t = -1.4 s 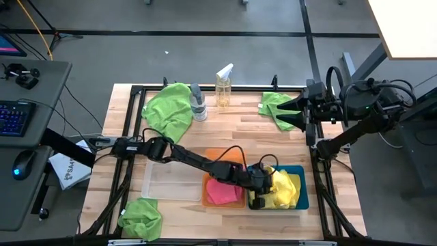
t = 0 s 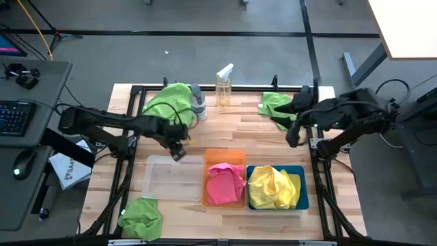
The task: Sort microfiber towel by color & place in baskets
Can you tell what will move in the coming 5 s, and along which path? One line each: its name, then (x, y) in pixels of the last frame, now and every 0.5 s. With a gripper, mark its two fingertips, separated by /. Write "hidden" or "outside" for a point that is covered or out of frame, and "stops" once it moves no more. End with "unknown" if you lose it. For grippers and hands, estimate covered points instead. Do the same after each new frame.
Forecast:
green microfiber towel: (169, 111) (169, 112) (168, 113) (168, 127) (168, 150) (167, 173) (171, 180) (176, 182) (178, 182) (179, 180) (180, 178)
robot's left gripper: (175, 143)/(179, 150) (169, 117)/(175, 123) (168, 123)/(172, 129) (164, 135)/(164, 136) (167, 138)/(167, 138) (161, 159)/(161, 159) (163, 180)/(163, 180) (173, 174)/(173, 174) (170, 181)/(170, 181) (171, 174)/(171, 175) (173, 175)/(174, 183)
robot's right gripper: (271, 118)/(274, 111) (254, 137)/(257, 131) (248, 150)/(251, 145) (248, 155)/(251, 149) (250, 156)/(252, 149) (250, 153)/(252, 145) stops

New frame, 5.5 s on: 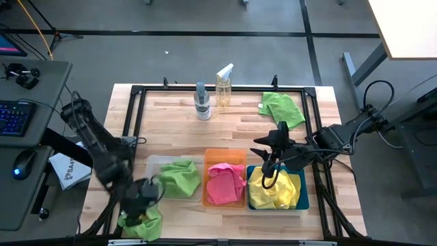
green microfiber towel: (141, 219) (141, 219) (141, 220) (152, 206) (164, 193) (176, 179) stops
green microfiber towel: (281, 110) (281, 110) (281, 110) (281, 110) (281, 110) (281, 110) (281, 110) (281, 110) (281, 110) (281, 110) (278, 98)
robot's left gripper: (150, 207)/(148, 218) (139, 217)/(140, 227) (138, 217)/(140, 226) (152, 226)/(152, 226) (174, 178)/(174, 178) (174, 176)/(174, 177) (171, 164)/(168, 173) (184, 125)/(187, 132) (183, 109)/(189, 112) (183, 102)/(188, 106) (181, 99)/(186, 103)
robot's right gripper: (251, 149)/(254, 142) (253, 149)/(256, 141) (254, 149)/(258, 141) (255, 148)/(258, 141) (255, 150)/(258, 143) (250, 151)/(254, 144) (245, 142)/(249, 137) (273, 119)/(279, 118) (281, 101)/(291, 103) (280, 99)/(290, 103) (281, 98)/(282, 99)

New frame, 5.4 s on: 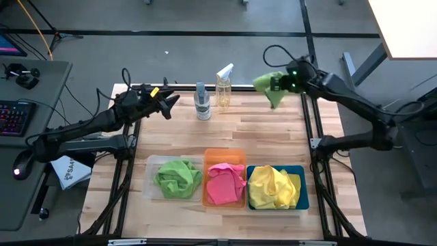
green microfiber towel: (275, 87) (269, 103) (263, 118) (245, 121) (229, 128) (211, 154) (180, 175) (179, 178) (178, 181) stops
robot's left gripper: (174, 91)/(179, 96) (178, 94)/(183, 99) (179, 95)/(185, 100) (179, 92)/(184, 98) (180, 92)/(184, 99) (182, 93)/(185, 99) (181, 88)/(182, 91) (175, 97)/(170, 102) (126, 99)/(114, 108) (136, 100)/(127, 108) (142, 97)/(135, 105)
robot's right gripper: (279, 81)/(279, 81) (269, 112)/(269, 112) (265, 114)/(267, 113) (251, 106)/(251, 106) (244, 120)/(244, 120) (207, 143)/(207, 143) (177, 181)/(177, 181) (172, 165)/(172, 165) (183, 156)/(183, 156) (179, 174)/(179, 174) (180, 177)/(181, 175)

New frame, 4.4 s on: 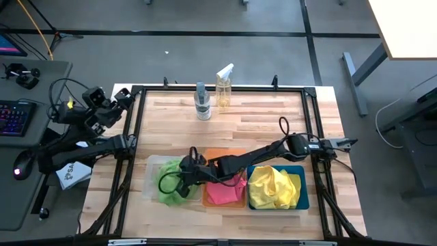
robot's left gripper: (134, 99)/(125, 108) (141, 98)/(134, 105) (145, 97)/(139, 104) (167, 106)/(163, 112) (177, 135)/(177, 135) (170, 135)/(170, 135) (170, 135)/(170, 135) (170, 135)/(170, 135) (170, 135)/(170, 135) (170, 136)/(170, 136) (171, 139)/(171, 139)
robot's right gripper: (178, 175)/(178, 175) (182, 179)/(182, 179) (181, 172)/(185, 163) (214, 154)/(216, 144) (254, 124)/(255, 124) (282, 130)/(282, 130) (267, 146)/(267, 146) (268, 138)/(268, 138) (269, 143)/(269, 143) (270, 144)/(270, 144) (276, 139)/(276, 139)

